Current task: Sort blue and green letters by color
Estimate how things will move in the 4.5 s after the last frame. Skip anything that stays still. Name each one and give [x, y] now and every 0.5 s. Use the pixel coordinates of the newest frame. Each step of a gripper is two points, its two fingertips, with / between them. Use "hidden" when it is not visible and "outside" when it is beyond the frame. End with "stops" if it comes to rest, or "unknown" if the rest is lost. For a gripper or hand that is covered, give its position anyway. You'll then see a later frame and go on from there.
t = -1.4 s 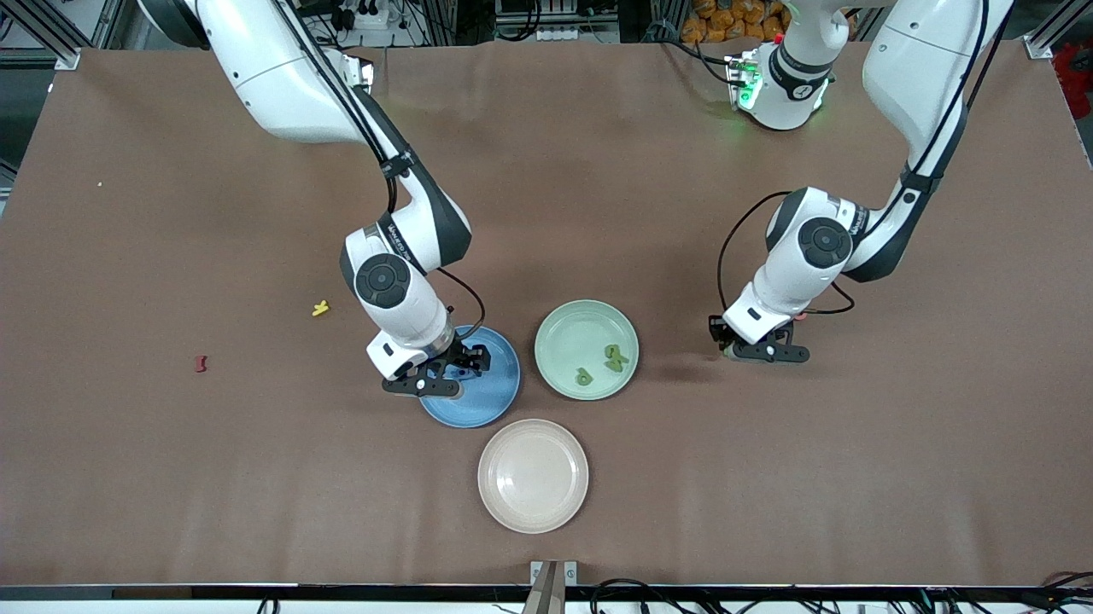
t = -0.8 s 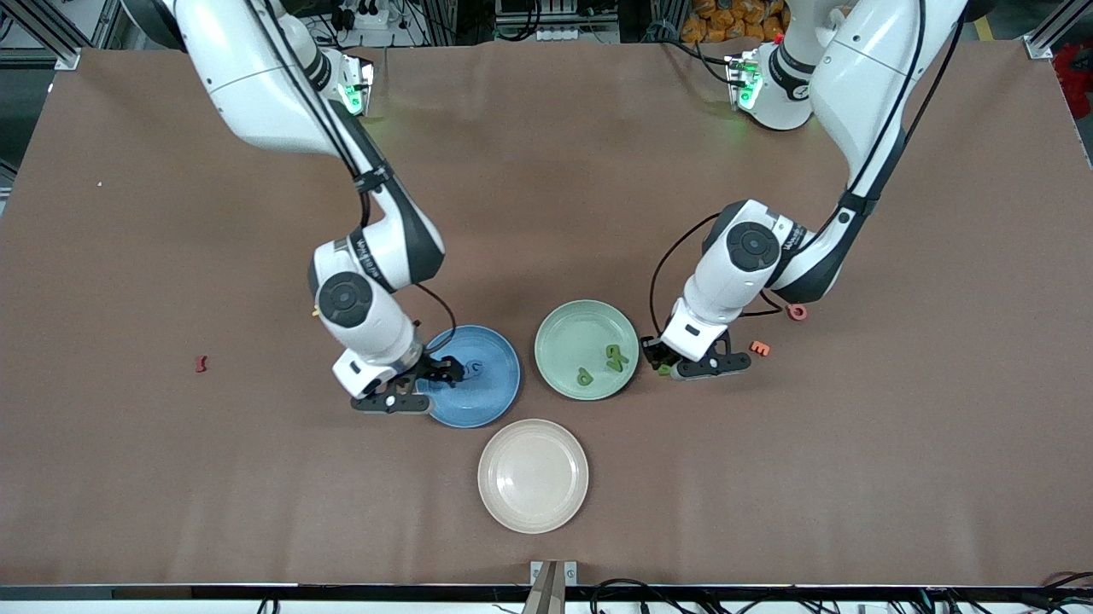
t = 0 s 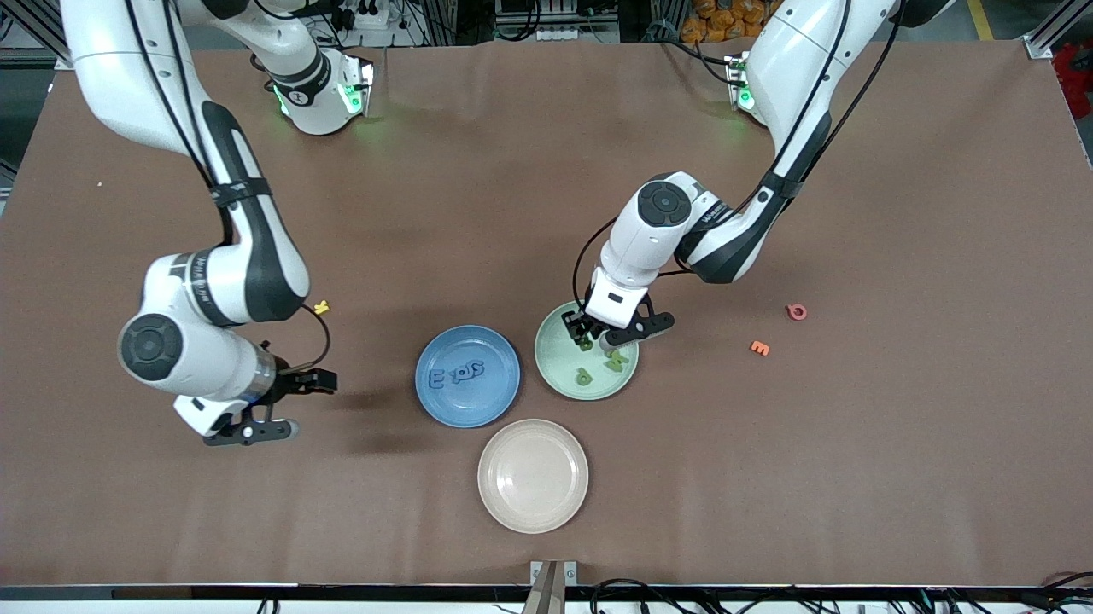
green letter B: [584, 343] [567, 353] stops
robot's left gripper: [577, 341]/[593, 336] [586, 358]/[625, 342] [681, 404]/[719, 382] [746, 388]/[790, 370] [778, 336]/[827, 325] [800, 301]/[852, 289] [871, 289]/[931, 276] [915, 233]/[985, 222] [922, 208]/[997, 205] [921, 209]/[997, 206]
robot's right gripper: [278, 394]/[328, 388] [215, 366]/[267, 363] [176, 315]/[229, 313] [130, 260]/[188, 259] [87, 214]/[149, 220] [97, 239]/[157, 246] [77, 236]/[140, 242] [36, 236]/[108, 245] [38, 248]/[111, 259] [52, 255]/[123, 265]

